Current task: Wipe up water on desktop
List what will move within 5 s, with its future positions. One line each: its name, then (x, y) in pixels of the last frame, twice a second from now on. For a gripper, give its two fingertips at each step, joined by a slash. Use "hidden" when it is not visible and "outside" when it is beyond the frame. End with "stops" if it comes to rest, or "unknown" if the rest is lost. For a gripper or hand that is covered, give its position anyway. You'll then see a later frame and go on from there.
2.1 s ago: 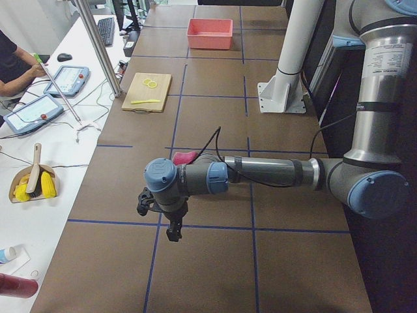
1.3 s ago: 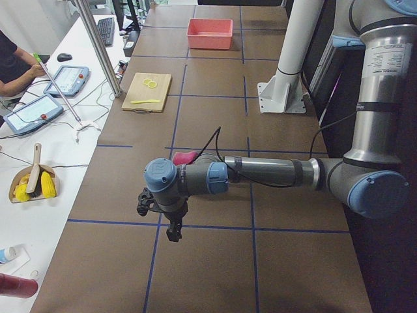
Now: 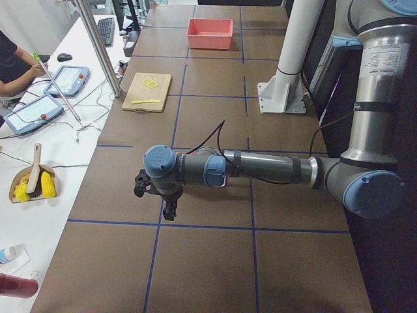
robot's left gripper: (174, 215)/(179, 192) (176, 189)/(178, 168) (185, 175)/(186, 155) (188, 171)/(188, 151) (183, 171)/(183, 152) (183, 170)/(183, 154) (184, 169)/(184, 156) (185, 168)/(185, 157) (186, 166)/(186, 160) stops

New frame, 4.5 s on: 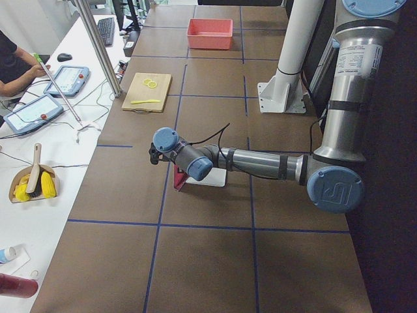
pink cloth: (182, 171) (183, 171) (184, 171) (180, 158) (176, 140) (171, 122) (174, 108) (180, 96) (185, 85) (191, 82) (196, 79)
robot's left gripper: (186, 165)/(186, 158) (186, 164)/(186, 159) (187, 162)/(187, 160) (184, 157)/(184, 157) (180, 142)/(180, 141) (173, 109)/(172, 108) (174, 95)/(173, 95) (178, 86)/(178, 86) (185, 73)/(185, 73) (189, 69)/(188, 69) (194, 68)/(194, 68)
robot's right gripper: outside outside outside outside outside outside (195, 13)/(190, 8) (190, 30)/(185, 26) (204, 57)/(197, 52) (219, 69)/(211, 64) (219, 70)/(210, 64)

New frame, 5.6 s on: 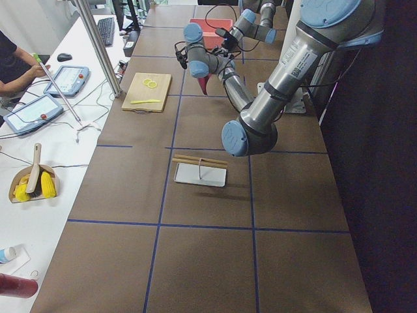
pink cloth: (204, 76) (205, 75) (207, 74) (208, 74) (207, 74) (208, 74) (208, 74) (208, 73) (210, 64) (211, 55) (211, 48)
robot's left gripper: (202, 66)/(202, 66) (207, 63)/(207, 62) (208, 63)/(208, 62) (207, 64)/(207, 63) (206, 64)/(206, 64) (207, 64)/(206, 64) (208, 68)/(204, 60) (206, 69)/(199, 55) (192, 75)/(185, 59) (178, 79)/(172, 61) (171, 94)/(170, 75)
robot's right gripper: (218, 69)/(210, 64) (218, 69)/(210, 64) (218, 69)/(210, 64) (218, 69)/(210, 64) (216, 69)/(211, 66) (213, 68)/(213, 68) (214, 66)/(213, 66) (213, 65)/(213, 65) (215, 57)/(215, 57) (217, 50)/(217, 50) (216, 40)/(216, 39)

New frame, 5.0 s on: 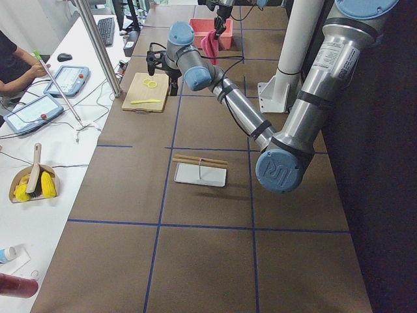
robot's left gripper: (172, 95)/(171, 77) (180, 113)/(181, 97) (186, 124)/(188, 108) (187, 125)/(189, 109) (187, 125)/(189, 109) (187, 126)/(189, 109) (186, 127)/(189, 111) (186, 130)/(188, 114) stops
robot's right gripper: (216, 39)/(216, 39) (224, 45)/(224, 44) (230, 55)/(230, 55) (223, 62)/(223, 62) (213, 59)/(213, 59) (204, 54)/(204, 53) (207, 59)/(207, 59) (215, 70)/(215, 70) (228, 76)/(228, 75) (231, 76)/(231, 75) (218, 71)/(218, 70)

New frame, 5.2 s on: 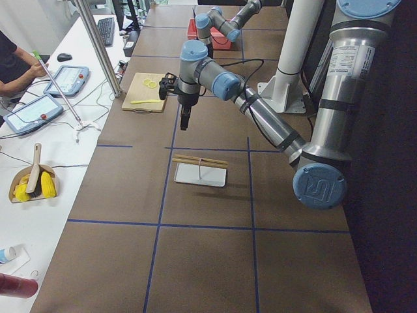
pink cloth: hidden hidden (199, 48) (202, 35) (206, 18) (208, 17) (209, 31) stops
robot's left gripper: (184, 130)/(186, 114) (184, 129)/(186, 113) (184, 130)/(186, 114) (185, 136)/(188, 120) (178, 165)/(184, 147) (174, 202)/(182, 182) (175, 218)/(182, 196) (179, 232)/(185, 208) (184, 238)/(189, 213) stops
robot's right gripper: (212, 68)/(212, 67) (202, 59)/(202, 59) (202, 46)/(202, 45) (206, 18)/(206, 17) (209, 1)/(209, 1) (211, 1)/(211, 0) (209, 2)/outside (208, 0)/outside (208, 1)/outside (209, 3)/outside (206, 1)/outside

